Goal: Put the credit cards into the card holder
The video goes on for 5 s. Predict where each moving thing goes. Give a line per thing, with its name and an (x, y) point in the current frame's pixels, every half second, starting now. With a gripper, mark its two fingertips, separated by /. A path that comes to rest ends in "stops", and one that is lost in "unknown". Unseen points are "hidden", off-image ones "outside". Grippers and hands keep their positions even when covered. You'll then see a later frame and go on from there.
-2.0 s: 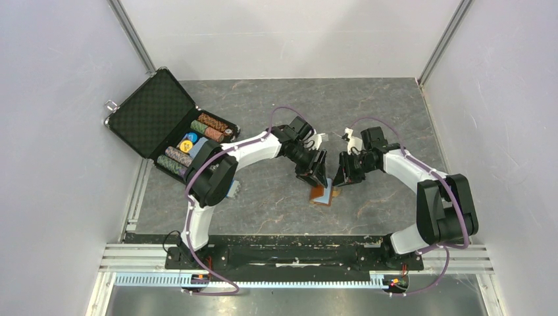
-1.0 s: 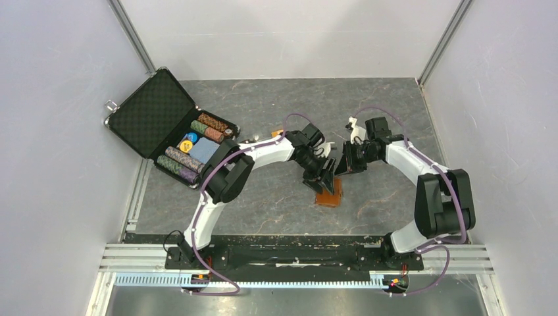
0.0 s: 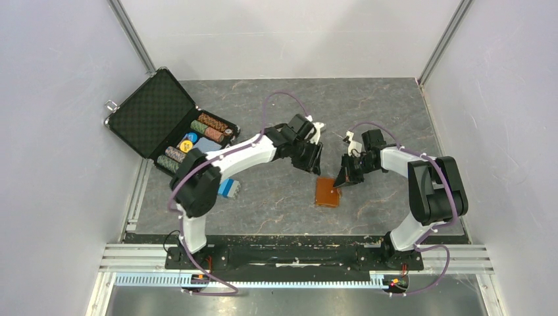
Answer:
robot's left gripper: (313, 172)/(320, 174) (291, 145)/(313, 153) (320, 171)/(332, 174) (330, 190)/(337, 190) (336, 189)/(338, 189) (336, 189)/(338, 189) (335, 189)/(339, 189) (336, 189)/(338, 189) (336, 191)/(336, 191) (332, 191)/(332, 191) (330, 189)/(330, 189)

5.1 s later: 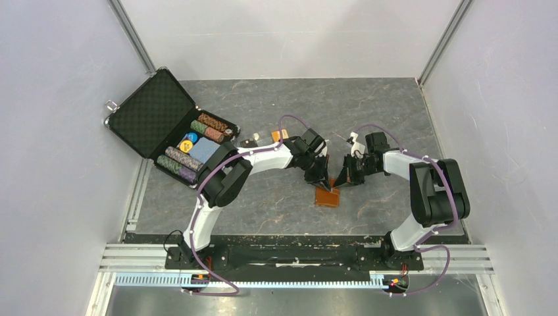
brown leather card holder: (328, 192) (326, 191) (326, 191) (326, 191) (326, 191) (325, 191) (324, 191) (322, 191) (319, 191) (316, 191) (314, 191)
robot's left gripper: (329, 189)/(329, 189) (328, 189)/(328, 189) (328, 188)/(328, 188) (329, 187)/(329, 187) (329, 187)/(329, 187) (328, 188)/(328, 188) (327, 186)/(327, 186) (325, 189)/(325, 189) (323, 190)/(323, 190) (320, 190)/(320, 190) (316, 190)/(316, 190)
robot's right gripper: (334, 185)/(334, 185) (335, 179)/(335, 179) (333, 187)/(333, 187) (333, 188)/(333, 188) (333, 188)/(333, 188) (332, 187)/(332, 187) (330, 186)/(330, 186) (329, 187)/(329, 187) (325, 190)/(325, 190) (323, 190)/(323, 190) (320, 191)/(320, 191)

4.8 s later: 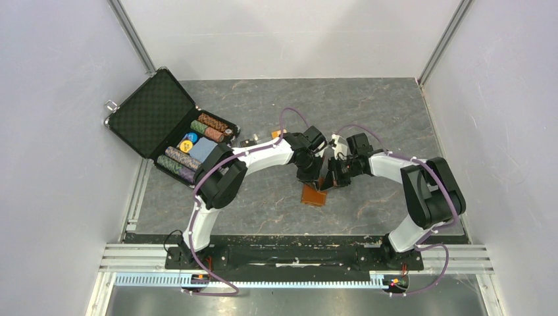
brown leather card holder: (315, 191) (312, 191) (310, 191) (310, 191) (310, 190) (310, 190) (310, 190) (310, 189) (309, 188) (307, 187) (305, 186)
robot's left gripper: (318, 190)/(318, 190) (314, 190)/(314, 190) (311, 189)/(311, 189) (312, 188)/(312, 188) (310, 183)/(310, 183) (314, 185)/(316, 185) (315, 188)/(315, 188) (315, 188)/(315, 188) (316, 183)/(316, 183) (310, 183)/(310, 183) (308, 184)/(308, 184)

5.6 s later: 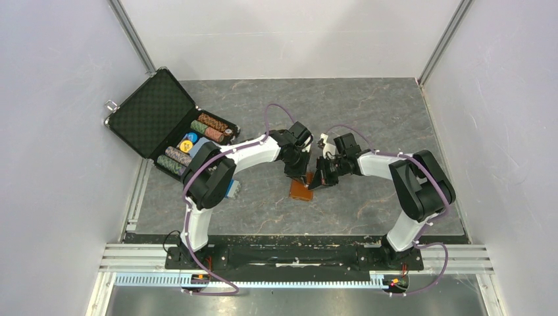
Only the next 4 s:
robot's left gripper: (305, 183)/(305, 183) (304, 183)/(304, 183) (304, 183)/(304, 183) (305, 183)/(305, 183) (285, 150)/(297, 146) (240, 136)/(254, 127) (215, 146)/(235, 143) (205, 161)/(227, 163) (201, 152)/(223, 152)
robot's right gripper: (309, 188)/(309, 188) (308, 184)/(308, 184) (309, 184)/(309, 184) (309, 185)/(309, 185) (317, 159)/(329, 160) (341, 139)/(359, 145) (367, 160)/(391, 164) (373, 162)/(399, 163) (371, 154)/(397, 154)

